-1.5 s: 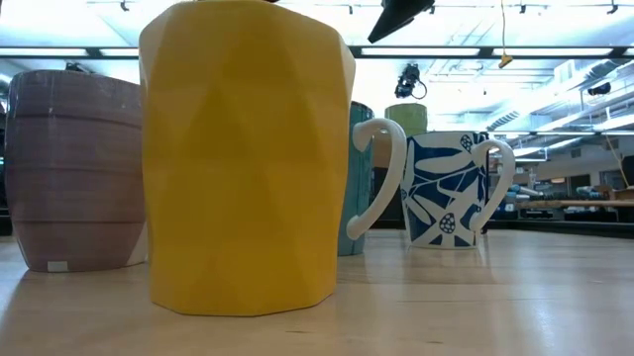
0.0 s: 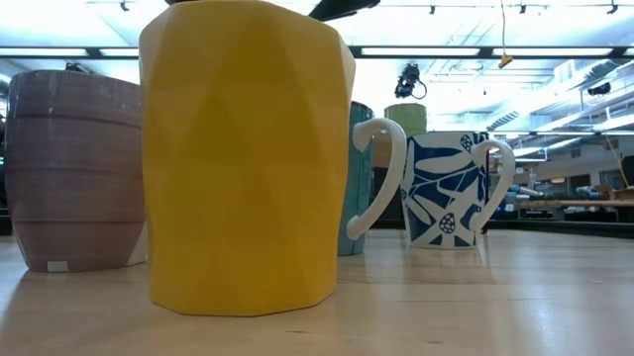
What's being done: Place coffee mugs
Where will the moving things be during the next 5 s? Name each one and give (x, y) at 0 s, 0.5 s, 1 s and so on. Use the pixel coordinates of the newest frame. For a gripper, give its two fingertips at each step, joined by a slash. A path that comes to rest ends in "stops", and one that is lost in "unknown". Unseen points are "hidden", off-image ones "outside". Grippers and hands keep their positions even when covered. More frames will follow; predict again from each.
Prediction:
robot's left gripper: (241, 38)/(233, 30) (226, 22)/(220, 13) stops
robot's right gripper: (310, 15)/(308, 19) (283, 35)/(280, 38) (291, 61)/(286, 64) (301, 78)/(298, 80) (319, 91)/(317, 91) (346, 101)/(344, 100) (364, 114)/(362, 114) (371, 117)/(368, 117) (371, 117)/(368, 117) (379, 120)/(374, 119) (383, 117)/(378, 116)

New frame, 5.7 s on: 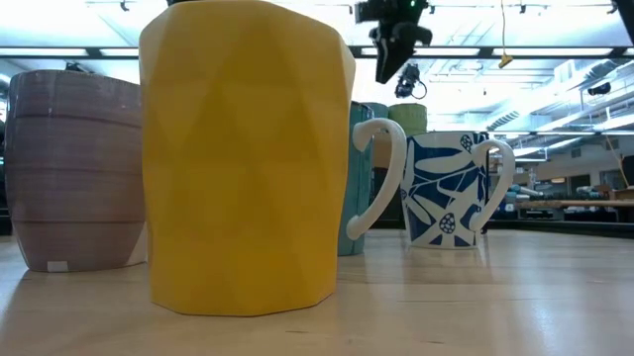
white mug with blue pattern: (451, 190) (451, 190) (451, 190) (451, 190) (451, 190) (450, 190) (449, 190) (459, 143) (472, 83) (462, 84) (454, 101)
robot's left gripper: (227, 22)/(222, 13) (223, 10)/outside (223, 10)/outside (223, 11)/outside (223, 13)/outside (222, 14)/(216, 1) (221, 15)/(215, 1) stops
robot's right gripper: (382, 82)/(378, 81) (375, 50)/(373, 53) (396, 58)/(394, 66) (424, 88)/(420, 97) (444, 121)/(434, 132) (454, 160)/(444, 164) (450, 175)/(446, 176) (492, 141)/(487, 142) (485, 68)/(480, 70) (470, 76)/(467, 77) (456, 91)/(454, 92)

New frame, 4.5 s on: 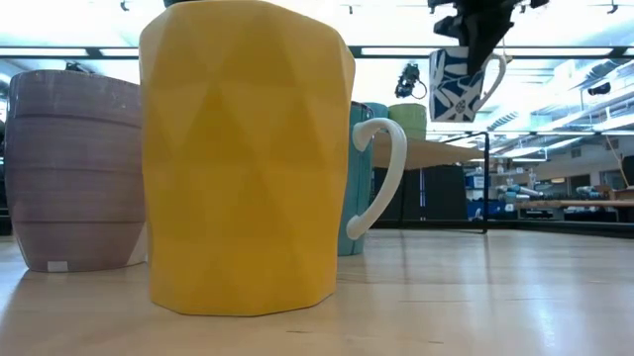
white mug with blue pattern: (462, 84) (454, 101) (449, 115) stops
robot's right gripper: (470, 76)/(467, 77) (456, 91)/(454, 92) (452, 106)/(450, 107) (448, 109)/(446, 110) (449, 107)/(446, 109) (449, 107)/(444, 108) (456, 82)/(450, 83) (455, 54)/(448, 58) (432, 51)/(423, 57) (390, 67)/(381, 73) (353, 42)/(340, 54)

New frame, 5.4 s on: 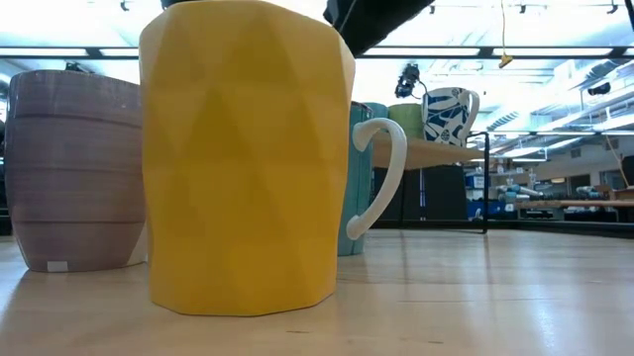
tall teal mug with white handle: (340, 178) (340, 178) (347, 178) (377, 135) (408, 91) (418, 81) (415, 92) (413, 103) (411, 107) stops
robot's left gripper: (220, 19)/(214, 5) (220, 18)/(214, 5) (220, 19)/(214, 5) (220, 19)/(214, 5) (220, 18)/(214, 5) (221, 18)/(215, 4) (222, 16)/(216, 3) (221, 17)/(215, 4) (220, 19)/(213, 6) (219, 19)/(213, 7) (190, 8)/outside
robot's right gripper: (335, 61)/(322, 75) (335, 104)/(321, 113) (345, 138)/(335, 141) (413, 125)/(408, 126) (431, 60)/(427, 62) (420, 45)/(417, 47) (416, 71)/(414, 73) (416, 88)/(414, 89) (416, 95)/(412, 97) (408, 74)/(404, 76) (395, 42)/(393, 45)

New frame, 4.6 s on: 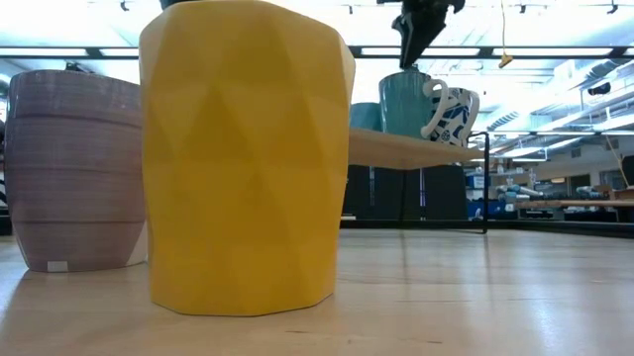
mauve ribbed mug: (82, 170) (82, 170) (82, 170) (82, 170) (82, 170) (86, 164) (84, 160) (85, 111) (141, 70) (230, 55) hidden
robot's left gripper: (218, 21)/(212, 8) (177, 5)/outside (135, 20)/outside (87, 66)/(33, 54) (51, 91)/outside (43, 182)/outside (36, 192)/(23, 193) (17, 128)/(7, 126) (146, 26)/(141, 22) outside (272, 60)/(273, 57)
robot's right gripper: (407, 66)/(403, 68) (394, 39)/(393, 43) (384, 25)/(381, 31) (379, 61)/(377, 67) (370, 69)/(368, 76) (364, 52)/(363, 61) (366, 50)/(365, 59) (383, 66)/(382, 73) (404, 75)/(402, 80) (422, 82)/(420, 86) (422, 74)/(421, 77)

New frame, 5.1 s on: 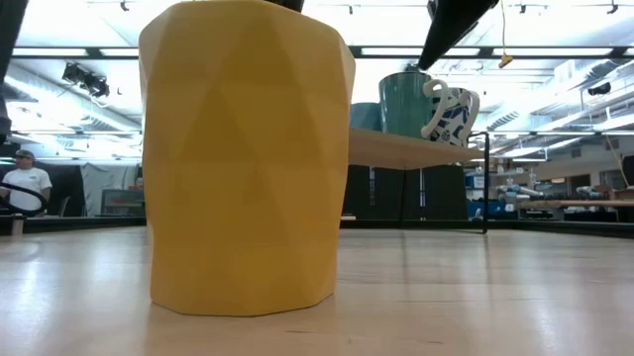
robot's left gripper: (275, 69)/(275, 67) (281, 98)/(282, 96) (284, 101)/(284, 99) (287, 101)/(289, 97) (299, 100)/(301, 93) (308, 89)/(309, 82) (305, 57)/(304, 49) (284, 20)/(279, 10) (270, 33)/(264, 26) (250, 79)/(246, 74) (258, 116)/(257, 113)
robot's right gripper: (424, 65)/(423, 69) (433, 38)/(432, 43) (447, 26)/(446, 31) (446, 24)/(445, 30) (444, 23)/(443, 28) (441, 20)/(440, 26) (434, 30)/(433, 35) (379, 20)/(382, 27) (354, 31)/(360, 38) (326, 67)/(334, 71) (324, 71)/(333, 75)

